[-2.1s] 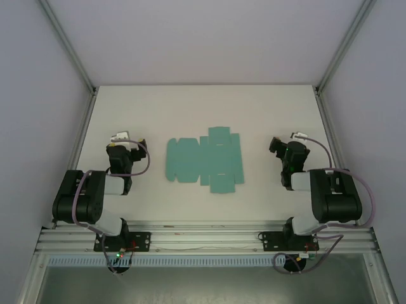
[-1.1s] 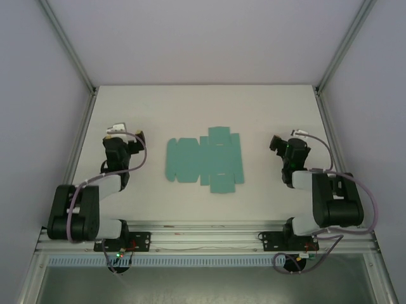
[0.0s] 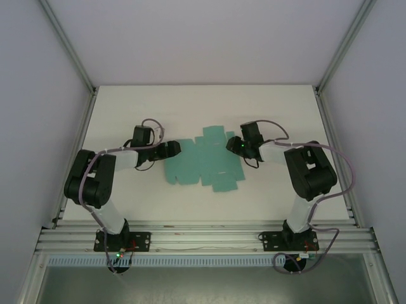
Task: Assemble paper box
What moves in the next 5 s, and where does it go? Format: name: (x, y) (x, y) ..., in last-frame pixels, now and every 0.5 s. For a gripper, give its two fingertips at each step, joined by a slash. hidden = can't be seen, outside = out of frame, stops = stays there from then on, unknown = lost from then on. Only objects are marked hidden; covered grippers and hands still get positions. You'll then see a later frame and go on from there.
teal paper box: (205, 159) (207, 154) (211, 133) (209, 127) (210, 129) (209, 133) (208, 137) (206, 156) (208, 160) stops
left gripper: (180, 146)/(179, 151) (182, 142)/(181, 145) (186, 124)/(186, 126) (182, 119)/(181, 121) (181, 121)/(181, 123) (180, 124)/(179, 128) (178, 128)/(177, 132) (174, 135)/(174, 140) (190, 111)/(189, 116) (197, 117)/(194, 122) (204, 123)/(199, 129)
right gripper: (228, 143)/(227, 148) (229, 140)/(229, 143) (245, 127)/(245, 129) (244, 137)/(245, 139) (242, 140)/(242, 142) (241, 142)/(242, 143) (240, 143)/(241, 145) (230, 146)/(231, 149) (221, 146)/(223, 146) stops

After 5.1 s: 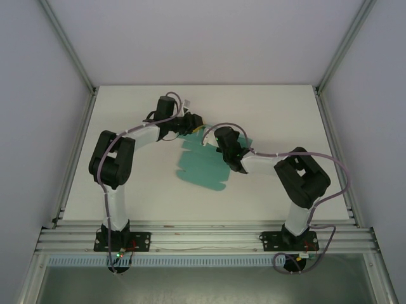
teal paper box: (209, 157) (209, 155) (208, 152) (205, 149) (205, 149) (204, 149) (203, 150) (203, 151) (206, 149) (210, 146) (212, 145)
left gripper: (205, 125)/(200, 130) (201, 122)/(198, 127) (193, 125)/(192, 131) (183, 133)/(184, 140) (187, 131)/(188, 139) (190, 134)/(190, 138) (196, 136)/(195, 138) (194, 136)/(193, 138) (191, 132)/(191, 135) (180, 121)/(180, 125) (176, 114)/(176, 119)
right gripper: (221, 144)/(223, 144) (222, 143)/(224, 143) (223, 143)/(225, 144) (224, 144)/(225, 146) (224, 144)/(225, 146) (224, 144)/(225, 146) (223, 145)/(224, 147) (223, 145)/(224, 147) (222, 139)/(224, 139) (221, 127)/(222, 126) (220, 124)/(222, 122)

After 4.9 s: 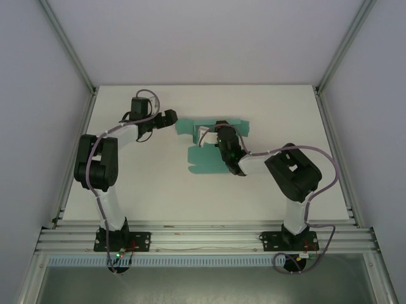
teal paper box: (213, 145) (211, 145) (213, 145) (214, 146) (213, 148) (212, 150) (212, 152) (210, 153) (209, 158) (210, 163) (211, 164)
left gripper: (177, 115)/(177, 120) (173, 109)/(173, 114) (184, 124)/(184, 128) (192, 137)/(192, 140) (194, 141)/(194, 144) (196, 141)/(195, 145) (195, 145)/(194, 149) (196, 145)/(194, 149) (198, 148)/(196, 151) (200, 150)/(198, 153) (202, 150)/(200, 153)
right gripper: (220, 124)/(222, 122) (220, 125)/(222, 122) (220, 125)/(222, 123) (221, 125)/(223, 123) (220, 127)/(222, 125) (219, 130)/(221, 127) (219, 133)/(222, 131) (221, 134)/(227, 133) (220, 128)/(225, 130) (214, 123)/(216, 129) (209, 131)/(210, 136)

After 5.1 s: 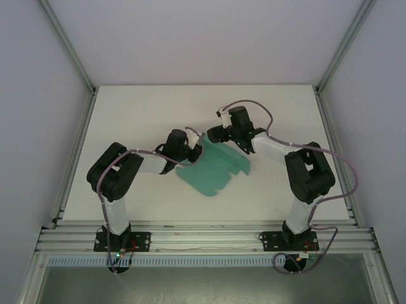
teal paper box: (211, 164) (210, 164) (203, 156) (201, 150) (201, 148) (199, 149) (198, 150) (196, 149) stops
left gripper: (202, 150)/(200, 153) (203, 148)/(201, 151) (195, 142)/(194, 145) (191, 138)/(190, 141) (193, 137)/(192, 140) (194, 136)/(193, 139) stops
right gripper: (208, 132)/(209, 137) (206, 132)/(208, 137) (219, 132)/(220, 137) (225, 134)/(226, 138) (223, 137)/(224, 140) (221, 139)/(222, 142) (219, 139)/(220, 143) (217, 138)/(219, 141) stops

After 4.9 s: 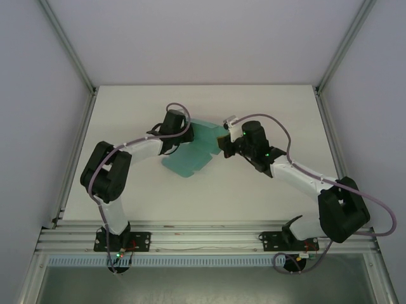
left gripper: (193, 134)/(192, 138) (189, 132)/(188, 137) (189, 132)/(188, 137) (187, 133)/(187, 137) (186, 137)/(185, 141) stops
right gripper: (216, 138)/(218, 141) (215, 138)/(216, 141) (215, 139)/(216, 141) (216, 136)/(217, 138) (223, 120)/(222, 125) (215, 122)/(214, 126) (207, 123)/(207, 128) (211, 128)/(211, 133) (215, 133)/(215, 138) (213, 136)/(213, 141) (215, 137)/(215, 142)

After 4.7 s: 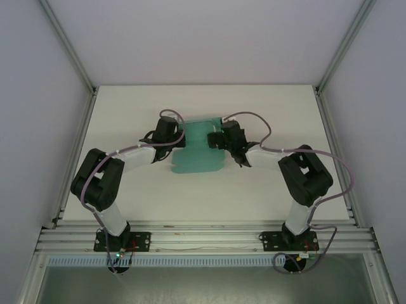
teal paper box: (198, 146) (197, 148) (198, 151) (195, 153) (194, 155) (200, 152) (206, 151) (212, 151) (213, 150) (210, 154) (202, 170)
left gripper: (185, 137)/(185, 140) (185, 137)/(185, 141) (187, 139)/(186, 143) (187, 140)/(186, 143) (187, 142)/(186, 146) (190, 144)/(189, 147) (194, 145)/(193, 148) (198, 146)/(197, 149) (199, 145)/(198, 149) (198, 145)/(197, 148) (194, 156)/(191, 160)
right gripper: (209, 135)/(209, 140) (219, 138)/(219, 143) (238, 136)/(238, 141) (220, 144)/(221, 148) (209, 146)/(211, 150) (210, 141)/(211, 145) (207, 134)/(209, 137) (204, 127)/(207, 127) (216, 131)/(218, 134) (217, 131)/(216, 136) (234, 134)/(233, 140)

